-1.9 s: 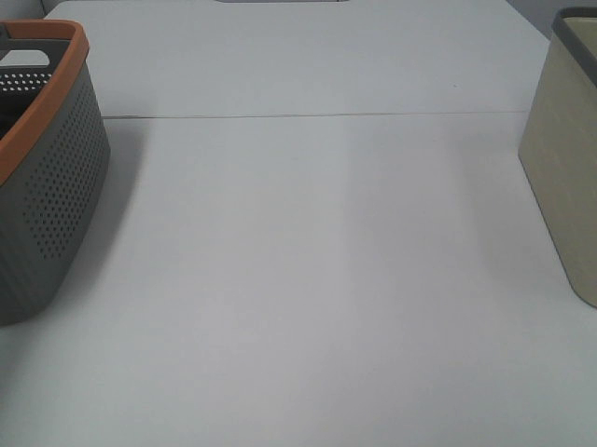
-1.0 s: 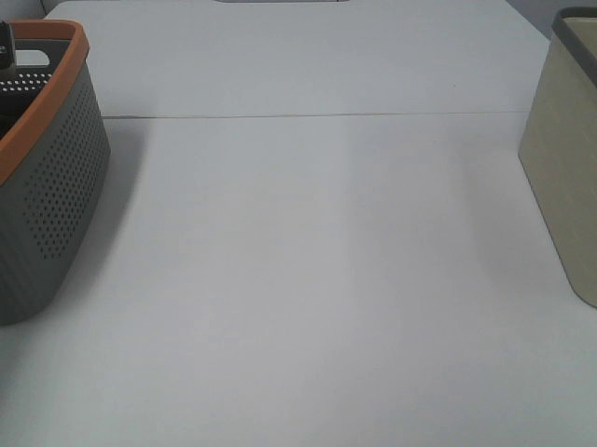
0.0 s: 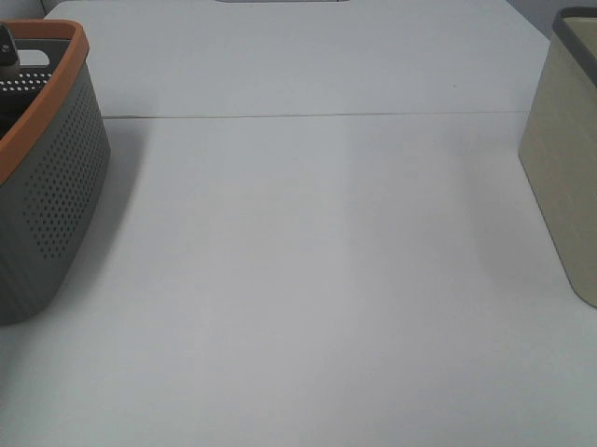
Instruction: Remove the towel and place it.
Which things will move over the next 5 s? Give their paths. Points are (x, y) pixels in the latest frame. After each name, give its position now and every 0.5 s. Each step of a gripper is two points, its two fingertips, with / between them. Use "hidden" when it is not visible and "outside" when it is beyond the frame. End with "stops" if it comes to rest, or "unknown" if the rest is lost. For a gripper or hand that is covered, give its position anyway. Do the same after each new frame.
dark grey towel: (11, 135) (9, 126) (11, 100) (54, 86) (125, 81) (196, 76) (235, 76) (258, 79) (281, 75) (273, 68) (268, 63)
right gripper: outside outside outside outside outside outside outside (515, 95)/(574, 75) (419, 143)/(486, 110) (306, 144)/(375, 111) (234, 125)/(305, 97)

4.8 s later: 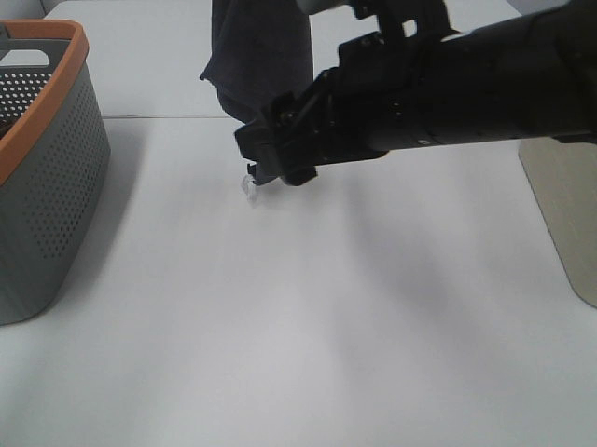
dark grey towel: (265, 63) (272, 63) (279, 63) (288, 62) (298, 61) (300, 60) (297, 62) (291, 65) (273, 71) (265, 78) (269, 90)
right gripper: (239, 140)/(308, 107) (227, 103)/(301, 81) (214, 65)/(295, 55) (216, 59)/(299, 51) (223, 56)/(303, 50) (243, 62)/(295, 57) (263, 71)/(284, 68) (270, 81)/(275, 79) (256, 102)/(262, 100) (261, 129)/(267, 126) (301, 166)/(307, 165)

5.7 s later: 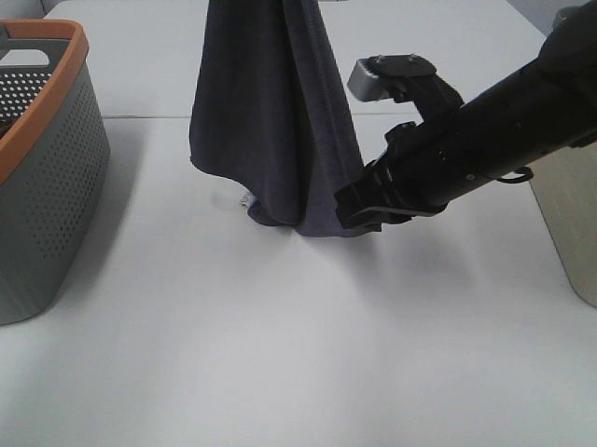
dark grey towel: (274, 107) (290, 91) (309, 71) (311, 50) (314, 31) (312, 51) (311, 97) (313, 142) (317, 185) (326, 207) (324, 211)
left gripper: outside outside outside outside outside (222, 39)/(228, 40) (219, 79)/(224, 80) (212, 153)/(219, 154) (208, 222)/(215, 224) (216, 252)/(223, 254) (215, 252)/(228, 257)
right gripper: (359, 222)/(365, 221) (377, 123)/(383, 124) (422, 57)/(427, 58) outside outside (407, 70)/(412, 70) (414, 105)/(420, 105) (427, 170)/(434, 170) (439, 232)/(446, 232) (437, 268)/(451, 267) (420, 261)/(463, 253)

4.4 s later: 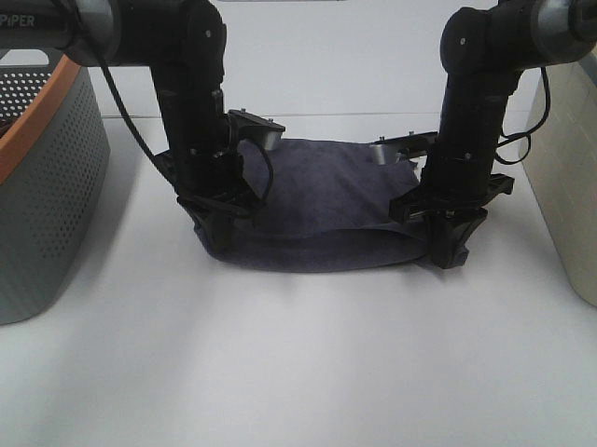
left gripper: (215, 251)/(222, 253) (219, 254)/(225, 256) (193, 242)/(244, 261) (175, 190)/(250, 216) (84, 60)/(180, 79) outside outside outside outside outside outside
right gripper: (441, 267)/(449, 267) (421, 272)/(459, 264) (424, 194)/(482, 189) (452, 112)/(518, 112) outside outside outside outside outside outside outside

